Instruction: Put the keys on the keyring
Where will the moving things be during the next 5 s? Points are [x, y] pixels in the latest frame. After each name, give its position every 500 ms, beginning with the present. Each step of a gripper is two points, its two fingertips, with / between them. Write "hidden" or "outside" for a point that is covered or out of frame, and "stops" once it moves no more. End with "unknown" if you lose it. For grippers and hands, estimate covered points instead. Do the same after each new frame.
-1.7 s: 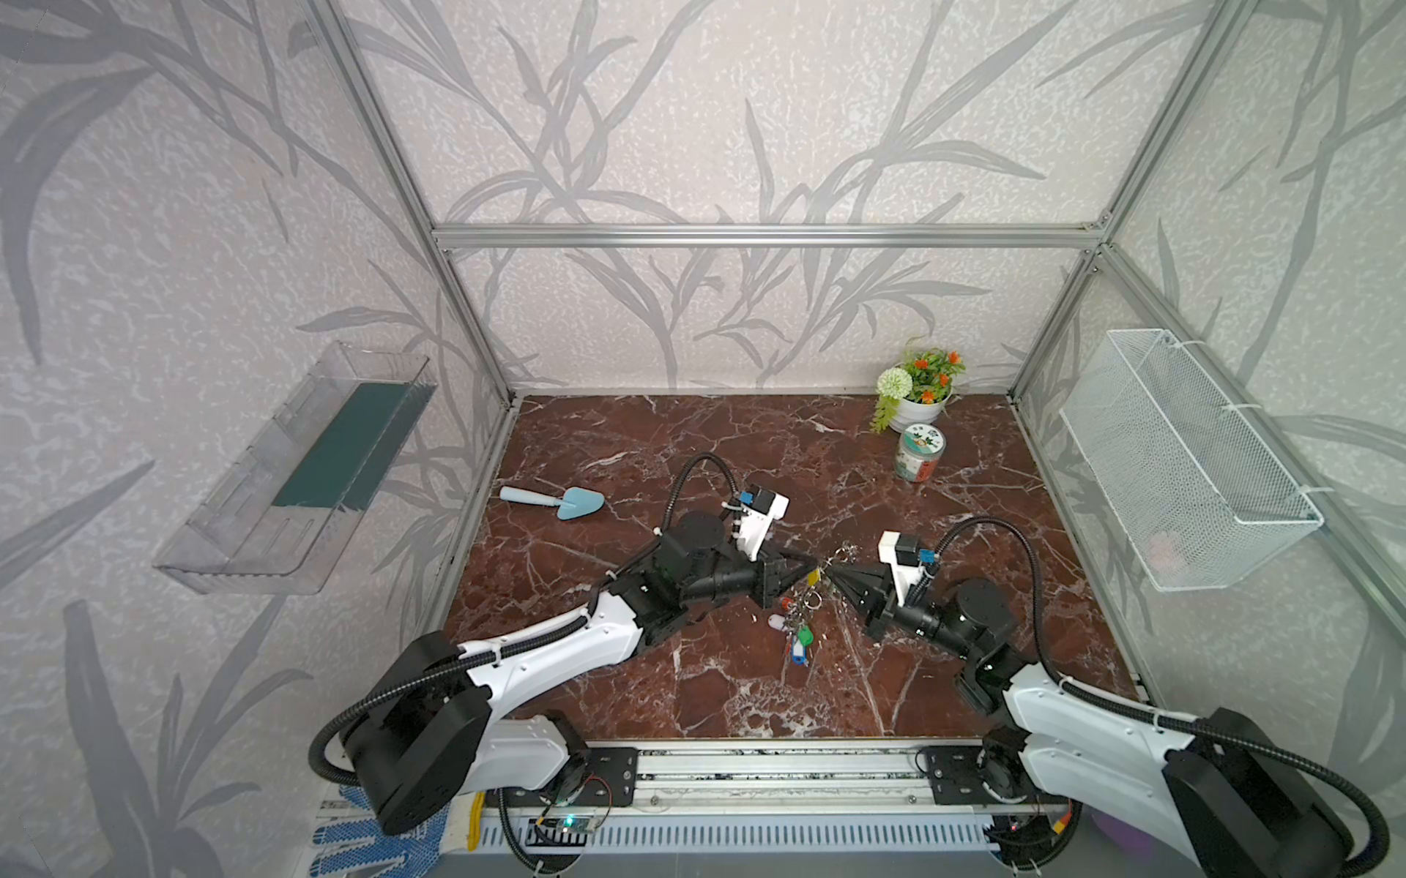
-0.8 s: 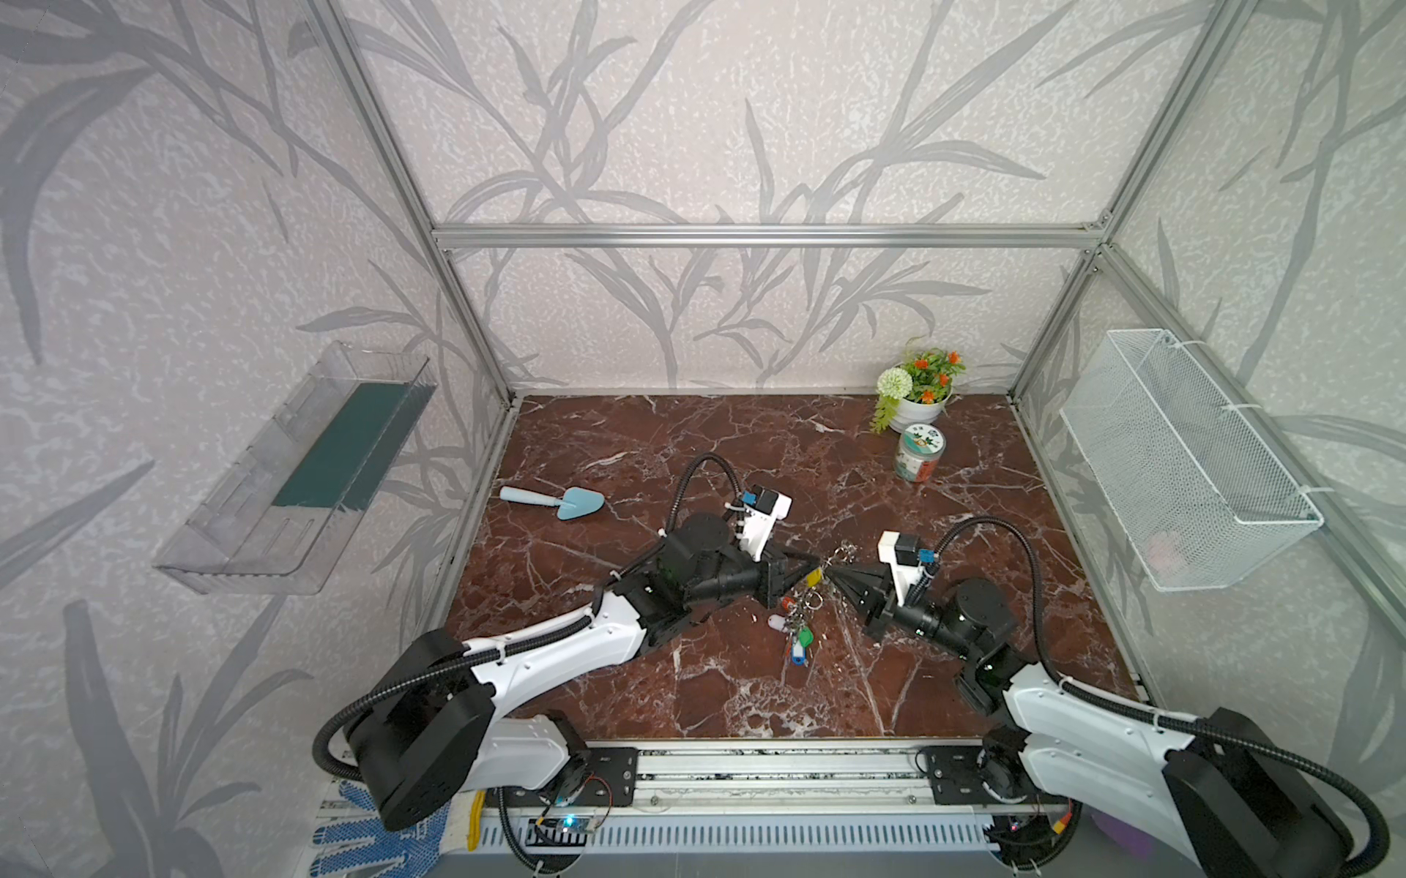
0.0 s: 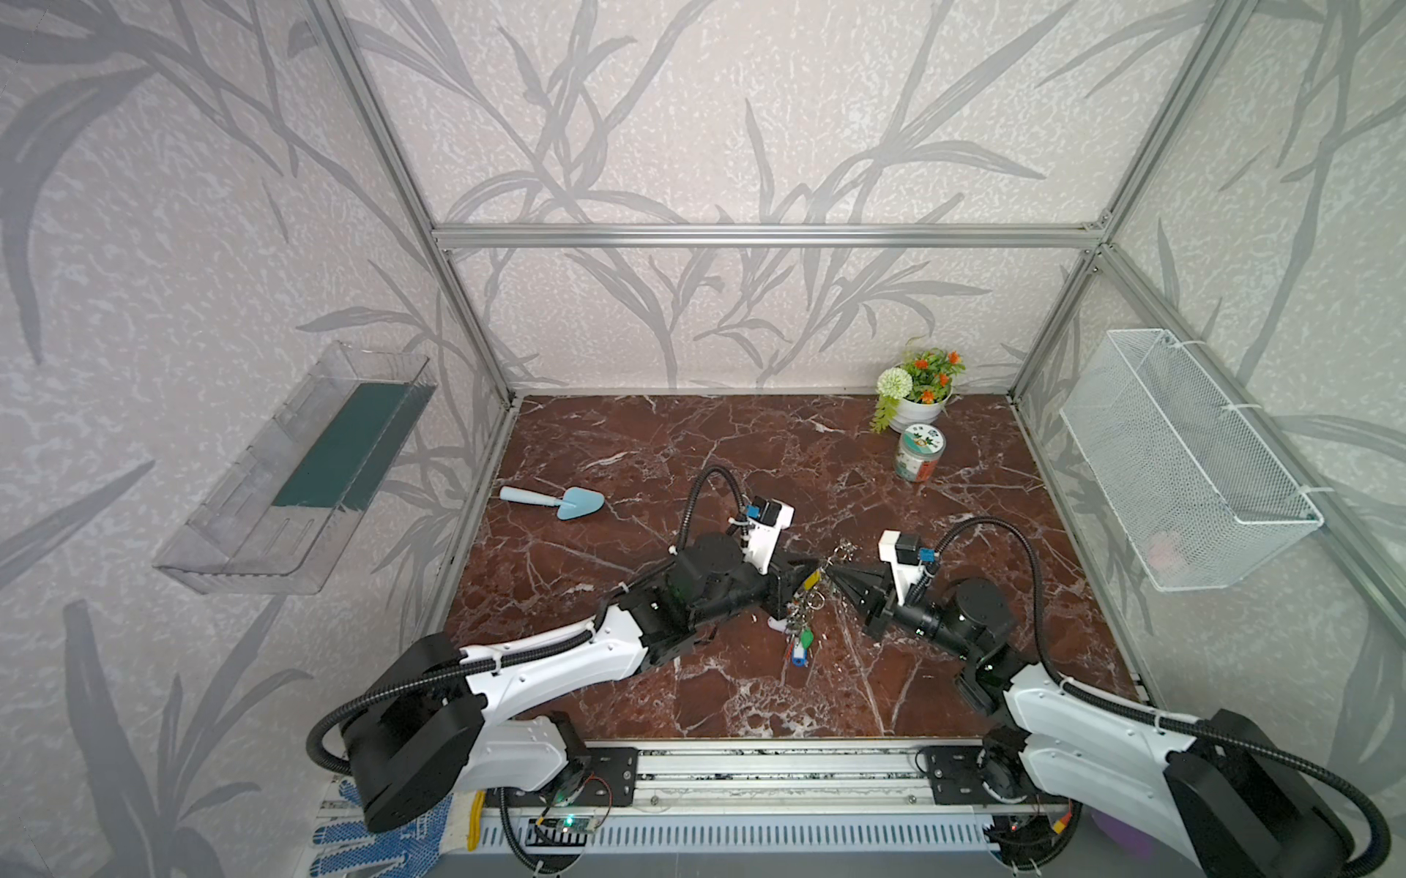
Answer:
left gripper: [819, 562]/[815, 571] [817, 564]/[811, 573] [812, 565]/[805, 574] [799, 560]/[794, 571] [787, 556]/[782, 568] [765, 558]/[768, 573] [764, 550]/[774, 575] [782, 546]/[790, 574] [796, 556]/[801, 577] [804, 562]/[804, 577] [804, 567]/[804, 576]

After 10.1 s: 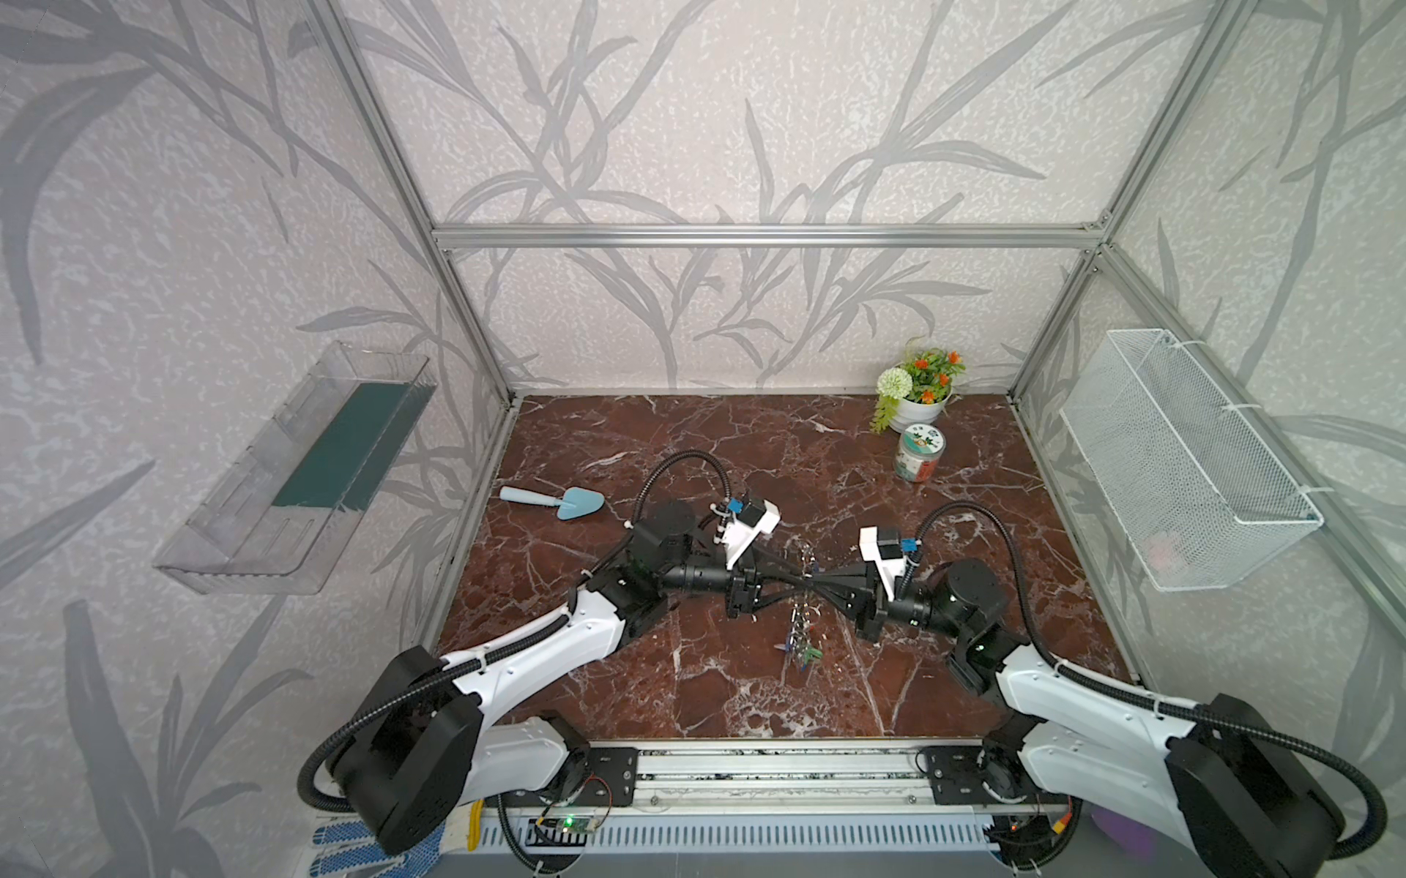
left gripper: [800, 575]/[797, 588] [802, 582]/[800, 588] [798, 580]/[796, 586] [793, 580]/[791, 585] [794, 582]/[792, 586] [802, 582]/[800, 587] [796, 579]/[791, 587] [764, 572]/[772, 585] [759, 569]/[773, 585] [778, 569]/[787, 587] [797, 569]/[802, 588]

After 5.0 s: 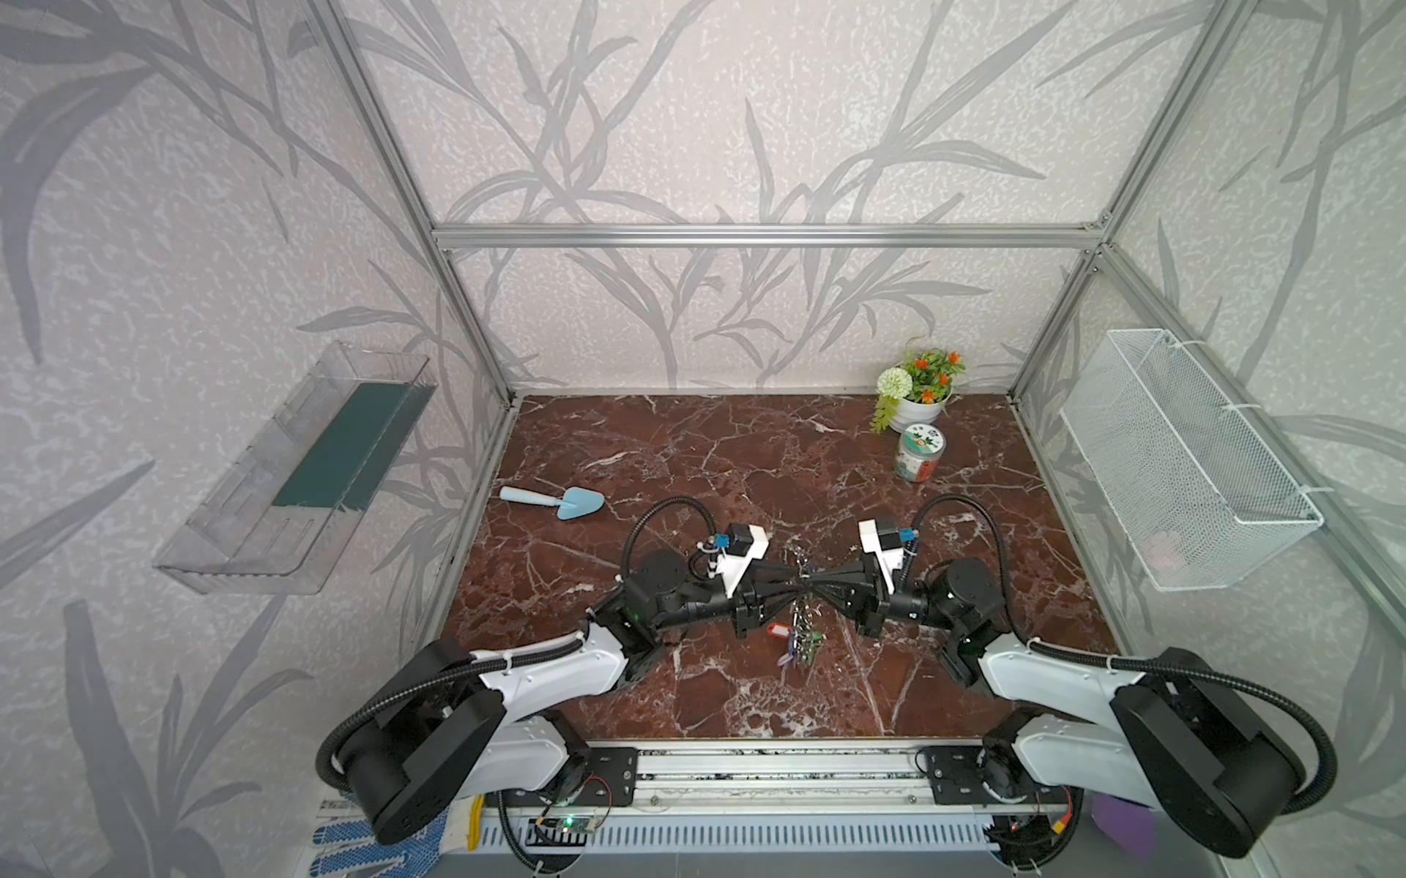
left gripper: [797, 569]/[802, 588] [799, 573]/[802, 586] [801, 578]/[802, 584] [793, 578]/[791, 584] [793, 576]/[790, 582] [797, 579]/[794, 585] [797, 578]/[795, 585] [796, 578]/[794, 585] [798, 575]/[795, 583] [782, 571]/[789, 583] [758, 576]/[777, 597]

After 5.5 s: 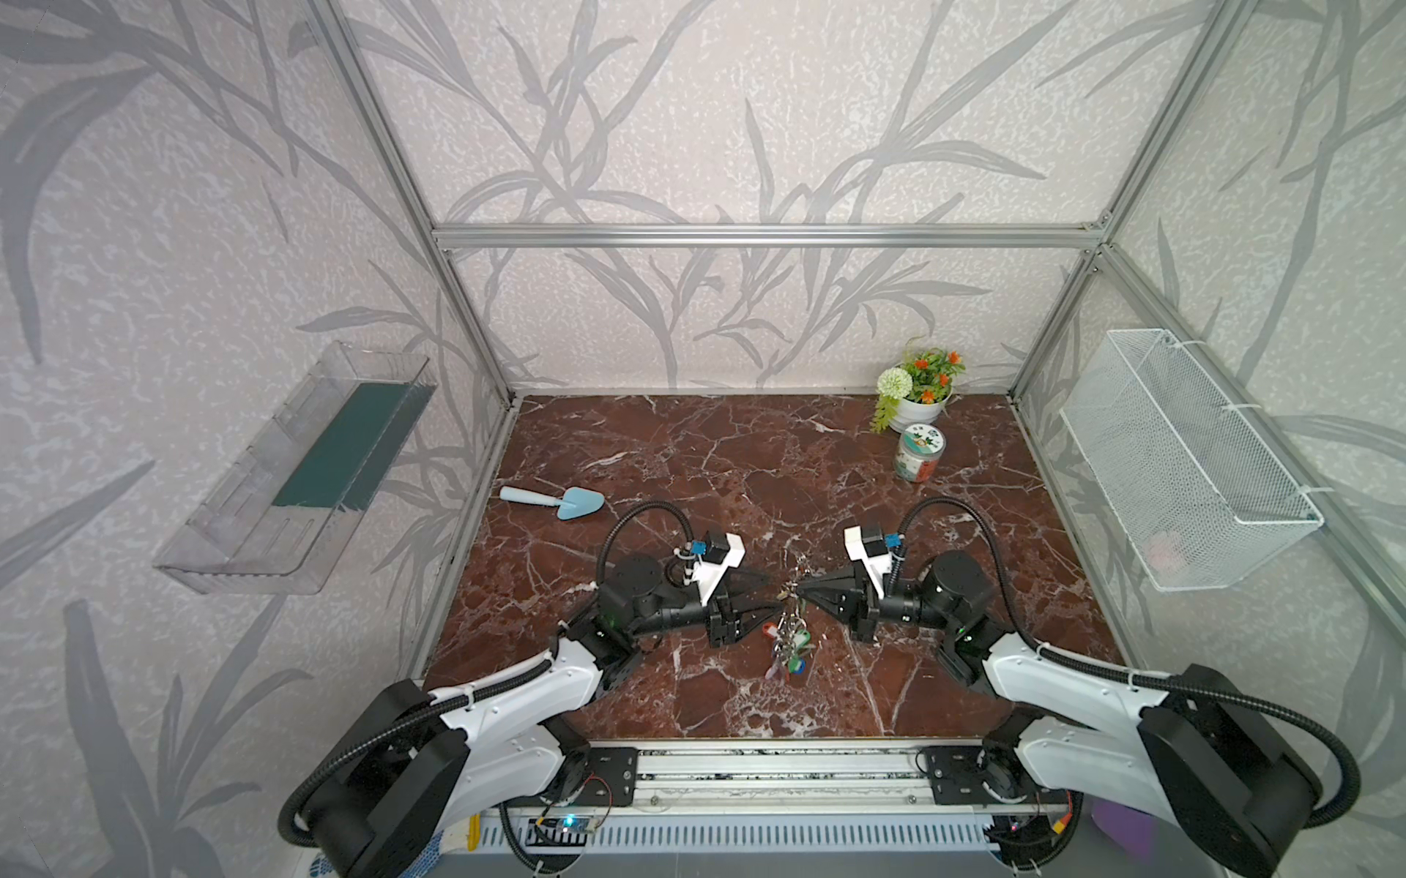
left gripper: [769, 577]/[782, 608] [780, 571]/[787, 604] [789, 590]/[789, 597] [787, 592]/[787, 597] [792, 591]/[790, 597] [794, 594]/[792, 600] [791, 598]/[789, 604] [786, 594]/[787, 606] [779, 582]/[787, 606] [784, 579]/[789, 603] [796, 587]/[794, 598]

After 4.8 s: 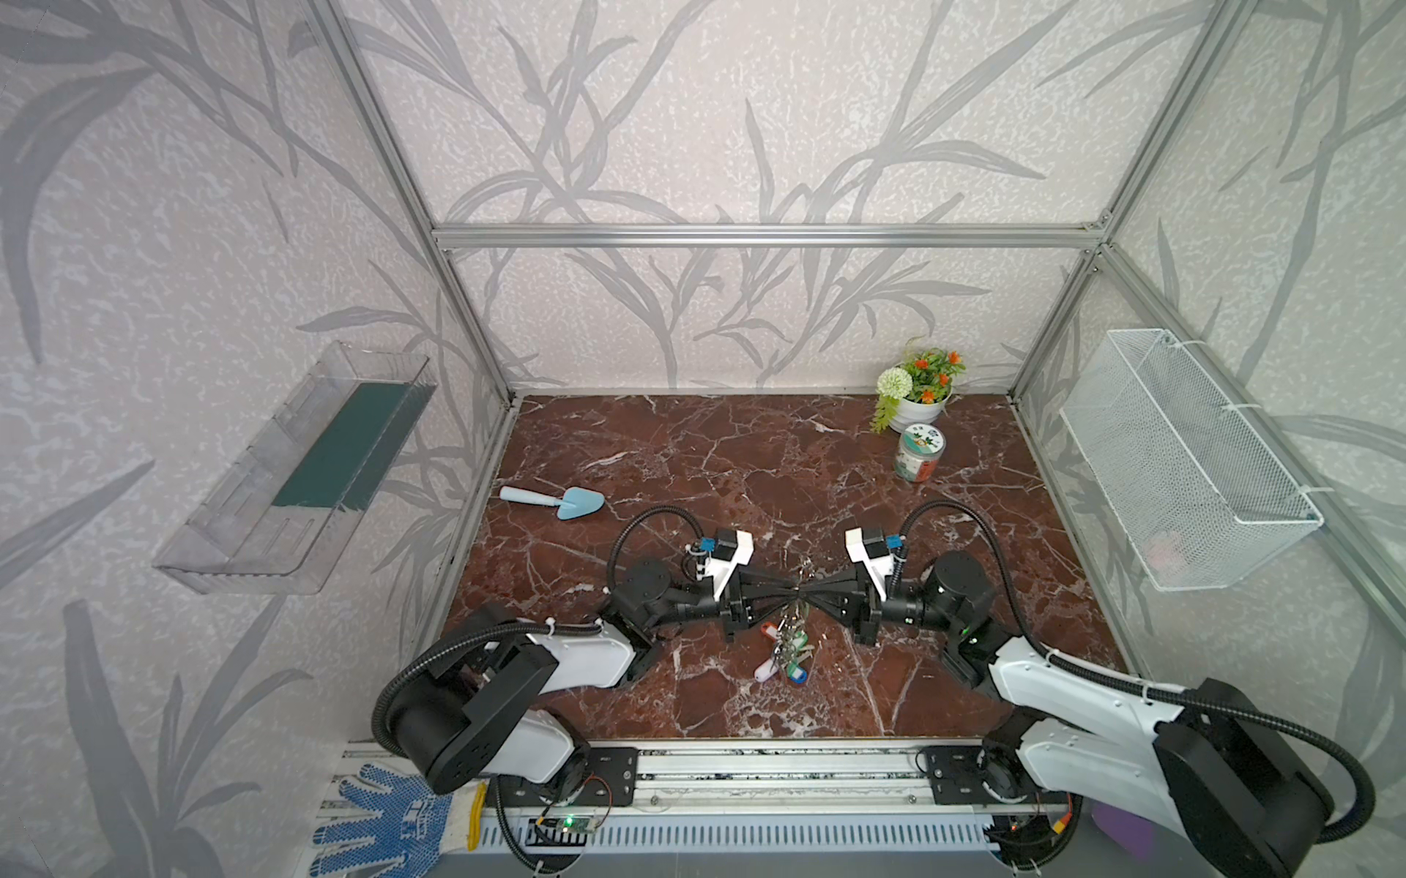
right gripper: [797, 588]/[797, 593] [797, 588]/[797, 593] [797, 586]/[797, 593] [807, 576]/[806, 591] [821, 559]/[817, 578] [822, 564]/[817, 583] [818, 572]/[818, 594] [814, 575]/[811, 594] [807, 575]/[805, 589] stops

